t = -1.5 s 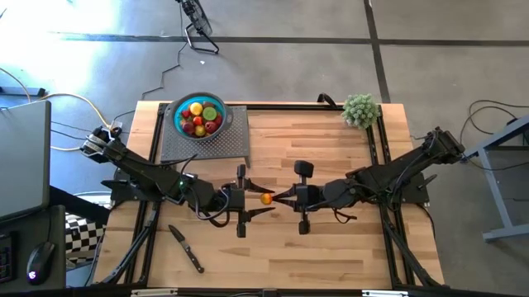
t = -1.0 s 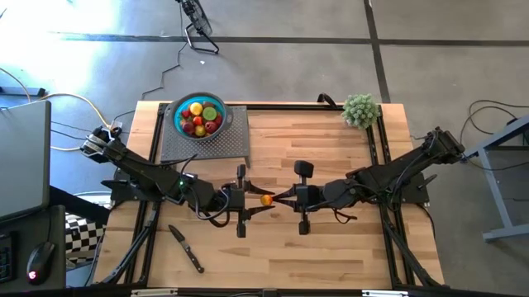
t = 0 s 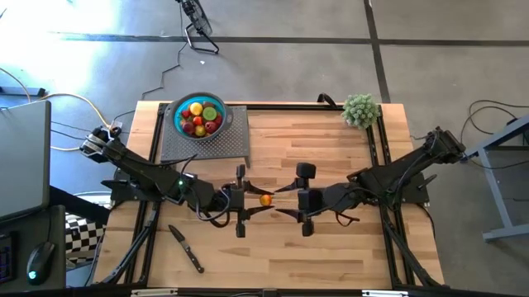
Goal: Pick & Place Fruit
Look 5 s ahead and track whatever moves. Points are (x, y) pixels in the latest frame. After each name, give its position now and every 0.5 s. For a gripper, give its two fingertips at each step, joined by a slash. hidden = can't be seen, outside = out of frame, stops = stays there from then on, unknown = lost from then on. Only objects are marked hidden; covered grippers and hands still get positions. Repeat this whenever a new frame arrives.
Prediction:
small orange-red fruit: (265, 200) (241, 169) (216, 137) hidden hidden hidden hidden hidden (198, 134) stops
robot's left gripper: (274, 195)/(274, 205) (247, 155)/(251, 165) (214, 128)/(221, 134) (204, 120)/(212, 123) (200, 118)/(208, 121) (202, 116)/(211, 121) (217, 128)/(217, 128) (236, 150)/(236, 150) (245, 187)/(245, 187) (254, 189)/(254, 189) (254, 183)/(254, 183)
robot's right gripper: (277, 209)/(276, 193) (288, 205)/(288, 190) (288, 205)/(288, 190) (288, 204)/(288, 189) (287, 201)/(288, 186) (287, 201)/(288, 186) (287, 200)/(287, 189) (285, 197)/(285, 197) (289, 195)/(289, 195) (289, 197)/(289, 197) (281, 178)/(281, 178)

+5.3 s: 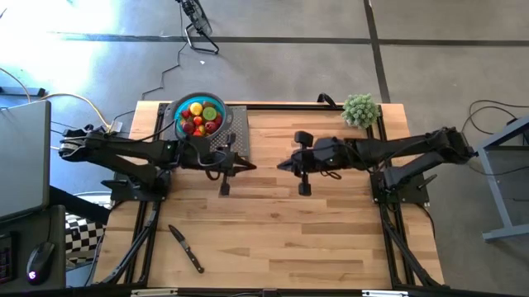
robot's left gripper: (256, 168)/(256, 168) (257, 166)/(257, 166) (254, 164)/(254, 164) (247, 163)/(247, 163) (239, 179)/(239, 179) (225, 215)/(225, 215) (209, 248)/(209, 248) (195, 266)/(195, 266) (190, 271)/(190, 271) (190, 270)/(191, 270) (185, 264)/(198, 267)
robot's right gripper: (278, 167)/(278, 167) (274, 164)/(274, 164) (277, 172)/(277, 172) (287, 160)/(287, 160) (288, 161)/(288, 161) (289, 161)/(289, 161) (288, 162)/(288, 162) (285, 160)/(285, 160) (284, 164)/(284, 164) stops

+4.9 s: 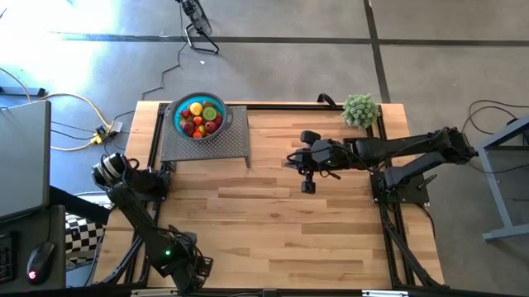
black kitchen knife: (186, 248) (187, 250) hidden hidden hidden hidden hidden hidden hidden (202, 245) (208, 243)
robot's left gripper: (183, 265)/(195, 268) (184, 265)/(199, 268) (191, 266)/(206, 268) (195, 265)/(211, 266) (198, 257)/(213, 257) (194, 255)/(210, 254) (192, 259)/(207, 258) (192, 260)/(207, 260) (196, 262)/(211, 263) (199, 261)/(208, 261) (202, 260)/(206, 260)

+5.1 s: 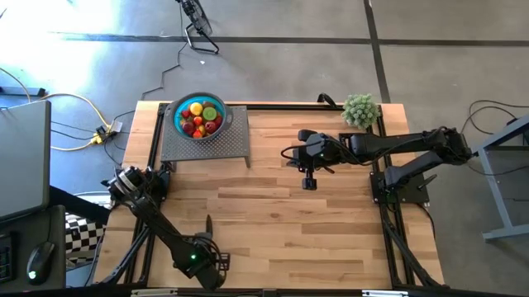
black kitchen knife: (209, 243) (210, 226) (211, 210) (213, 198) (227, 172) (230, 155) (229, 141) (232, 134) (235, 128) (235, 130) (235, 134)
robot's left gripper: (203, 259)/(207, 260) (202, 249)/(206, 250) (205, 229)/(209, 231) (201, 221)/(205, 223) (216, 193)/(219, 195) (220, 164)/(224, 165) (226, 156)/(230, 157) (230, 149)/(234, 149) (234, 145)/(238, 146) (228, 142)/(232, 143) (229, 146)/(232, 148)
robot's right gripper: (287, 164)/(287, 164) (288, 165)/(288, 165) (293, 163)/(293, 163) (293, 163)/(293, 163) (296, 164)/(296, 164) (297, 164)/(297, 164) stops

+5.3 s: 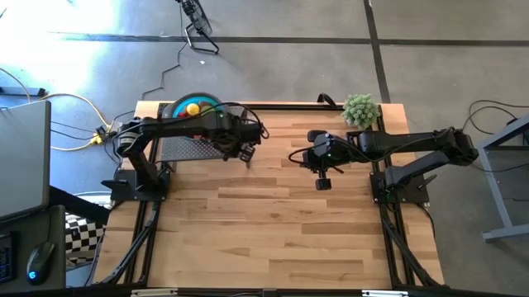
black kitchen knife: (236, 135) (240, 125) (239, 126) (238, 127) (236, 129) (234, 131) stops
robot's left gripper: (227, 148)/(230, 150) (230, 139)/(233, 141) (231, 140)/(234, 142) (226, 142)/(230, 144) (223, 145)/(227, 147) (222, 141)/(229, 146) (229, 142)/(230, 143) (250, 157)/(250, 157) (271, 179)/(271, 179) (287, 195)/(287, 195) (288, 195)/(288, 195)
robot's right gripper: (301, 166)/(301, 166) (301, 166)/(301, 166) (301, 166)/(301, 166) (301, 166)/(301, 166) (301, 166)/(301, 166) (301, 166)/(301, 166) (301, 166)/(301, 166) (301, 172)/(301, 172) (303, 169)/(303, 169) (312, 182)/(312, 182) (313, 185)/(313, 185)

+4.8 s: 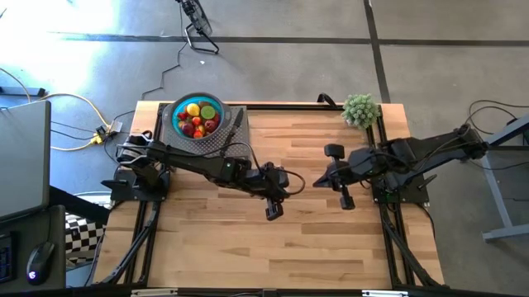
robot's left gripper: (288, 195)/(288, 195) (286, 195)/(286, 195) (277, 191)/(277, 191) (252, 186)/(252, 186) (226, 186)/(226, 186) (210, 186)/(210, 186) (203, 186)/(203, 186) (207, 185)/(207, 185) stops
robot's right gripper: (313, 186)/(313, 186) (313, 185)/(313, 185) (320, 187)/(320, 187) (327, 185)/(327, 185) (339, 183)/(339, 183) (351, 178)/(351, 178) (351, 177)/(351, 177) (353, 175)/(353, 175) (377, 157)/(377, 157) (368, 162)/(368, 162) (358, 168)/(358, 168)

